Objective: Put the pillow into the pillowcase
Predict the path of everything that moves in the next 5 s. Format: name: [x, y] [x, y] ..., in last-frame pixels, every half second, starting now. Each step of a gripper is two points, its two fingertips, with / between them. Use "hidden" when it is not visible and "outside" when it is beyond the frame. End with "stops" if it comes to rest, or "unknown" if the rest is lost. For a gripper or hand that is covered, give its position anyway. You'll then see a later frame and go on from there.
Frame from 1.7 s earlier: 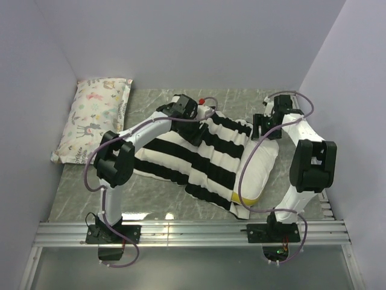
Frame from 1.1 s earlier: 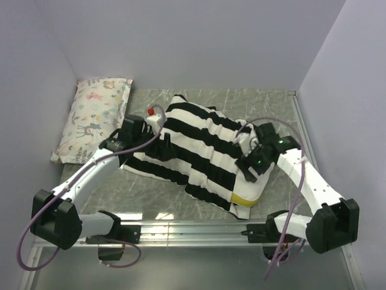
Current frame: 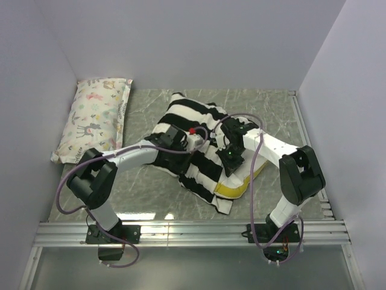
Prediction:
black and white striped pillowcase: [201, 146] [195, 142] [191, 140] [185, 146] [183, 147] [203, 132] [210, 126] [209, 126] [200, 129] stops
white pillow with yellow edge: [217, 148] [210, 144] [205, 142] [202, 146] [201, 147] [209, 142] [210, 140] [208, 141] [194, 139] [192, 139] [194, 135]
robot's left gripper: [189, 173]/[189, 173] [161, 144]/[170, 149] [173, 159]/[175, 161] [186, 169]/[190, 173] [156, 157]/[165, 159] [173, 127]/[182, 128] [157, 118]/[169, 118] [163, 169]/[173, 165] [164, 181]/[176, 172] [170, 185]/[183, 174] [184, 168]/[184, 168]
robot's right gripper: [226, 175]/[226, 175] [217, 167]/[219, 166] [220, 169]/[225, 166] [220, 172]/[221, 172] [230, 133]/[239, 131] [225, 158]/[229, 157] [226, 147]/[234, 142] [220, 163]/[229, 160] [208, 152]/[222, 146] [217, 175]/[231, 169] [212, 178]/[212, 178]

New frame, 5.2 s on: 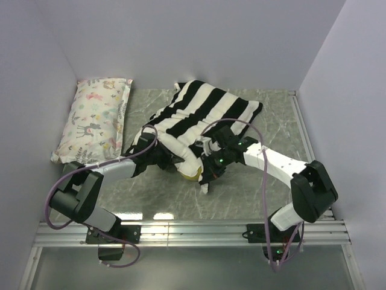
black and white striped pillowcase: [200, 127] [218, 143] [223, 144] stops
white pillow with yellow edge: [197, 132] [212, 140] [216, 141] [216, 141] [216, 141] [217, 142] [219, 143] [222, 145] stops
robot's left gripper: [183, 160]/[183, 160] [183, 151]/[183, 150] [170, 159]/[180, 155] [150, 132]/[160, 129] [155, 134]/[163, 129] [165, 132]/[166, 131] [184, 128]/[184, 128] [164, 139]/[171, 132] [131, 142]/[140, 133] [126, 139]/[135, 128] [126, 137]/[135, 127]
robot's right gripper: [203, 182]/[203, 182] [181, 202]/[181, 202] [205, 179]/[208, 173] [189, 124]/[199, 119] [175, 119]/[186, 115] [174, 121]/[174, 121] [151, 125]/[151, 125] [174, 123]/[185, 122] [166, 159]/[181, 146] [170, 169]/[183, 154] [172, 160]/[185, 144]

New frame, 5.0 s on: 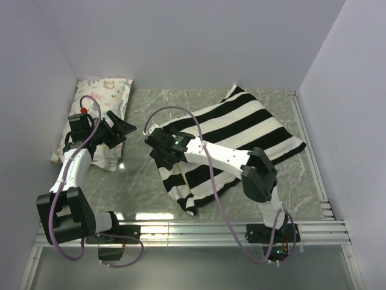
black and white striped pillowcase: [224, 147] [224, 146] [224, 140] [226, 140] [226, 137] [228, 134] [224, 137] [216, 140] [216, 142] [222, 143] [227, 135]
white pillow with yellow edge: [223, 146] [223, 144] [225, 137] [225, 136] [226, 132] [226, 130] [226, 133] [224, 137] [222, 140] [223, 141] [230, 134]
robot's left gripper: [126, 138]/[135, 128] [129, 146]/[137, 137] [157, 151]/[165, 146] [179, 146]/[187, 140] [171, 141]/[178, 135] [182, 138]/[192, 131] [187, 141]/[193, 136] [137, 129]/[139, 128] [147, 121]/[147, 121] [162, 122]/[162, 122] [171, 132]/[171, 132]
robot's right gripper: [172, 161]/[185, 146] [183, 154]/[183, 154] [186, 138]/[186, 138] [185, 136]/[185, 136] [186, 129]/[186, 129] [184, 126]/[184, 126] [181, 127]/[181, 127] [196, 128]/[196, 128] [178, 152]/[178, 152] [176, 145]/[176, 145] [189, 131]/[189, 131]

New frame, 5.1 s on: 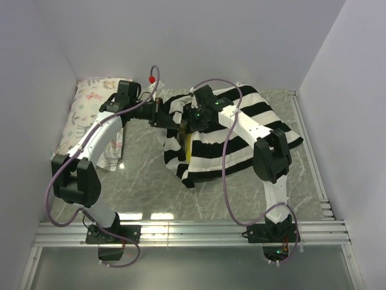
black and white striped pillowcase: [228, 134] [224, 136] [220, 138] [220, 138] [220, 137] [220, 137] [220, 135] stops
white pillow with yellow edge: [231, 132] [227, 134] [224, 137] [223, 136] [223, 135] [223, 135] [224, 133] [224, 132] stops
robot's left gripper: [178, 127]/[178, 127] [170, 121]/[170, 121] [163, 124]/[163, 123] [147, 142]/[154, 137] [163, 164]/[172, 160] [172, 163]/[172, 163] [176, 162]/[176, 162] [171, 153]/[171, 153] [169, 157]/[169, 157] [169, 156]/[169, 156] [192, 145]/[193, 145]
robot's right gripper: [188, 132]/[188, 132] [182, 133]/[197, 129] [176, 167]/[189, 159] [183, 161]/[183, 161] [181, 159]/[182, 159] [178, 163]/[180, 163] [175, 154]/[175, 154] [183, 149]/[183, 149] [182, 147]/[189, 145] [179, 150]/[179, 150] [189, 129]/[189, 129]

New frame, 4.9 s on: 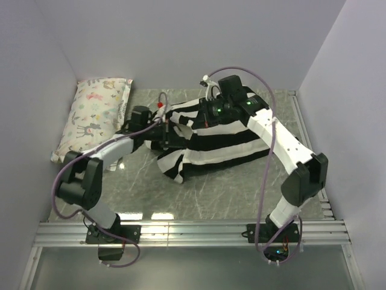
black and white striped pillowcase: [222, 133] [220, 136] [220, 136] [219, 134] [212, 129] [209, 127] [208, 127] [207, 127] [210, 119] [219, 111] [221, 137]
white pillow with yellow edge: [227, 131] [225, 134] [225, 134] [223, 133] [215, 128] [212, 126] [211, 126] [210, 125] [213, 119] [220, 117] [221, 144]
robot's left gripper: [186, 146]/[186, 146] [158, 131]/[163, 131] [173, 146]/[174, 146] [168, 129]/[172, 125] [124, 130]/[132, 125] [138, 156]/[150, 163] [137, 158]/[150, 166] [138, 159]/[150, 167] [132, 129]/[132, 129] [115, 91]/[115, 91] [113, 78]/[113, 78]
robot's right gripper: [191, 128]/[191, 128] [189, 139]/[189, 139] [188, 140]/[188, 140] [184, 139]/[184, 139] [163, 115]/[168, 115] [236, 131]/[252, 124] [270, 161]/[285, 152] [275, 152]/[275, 152] [294, 122]/[294, 122] [322, 89]/[322, 89] [330, 83]/[330, 83]

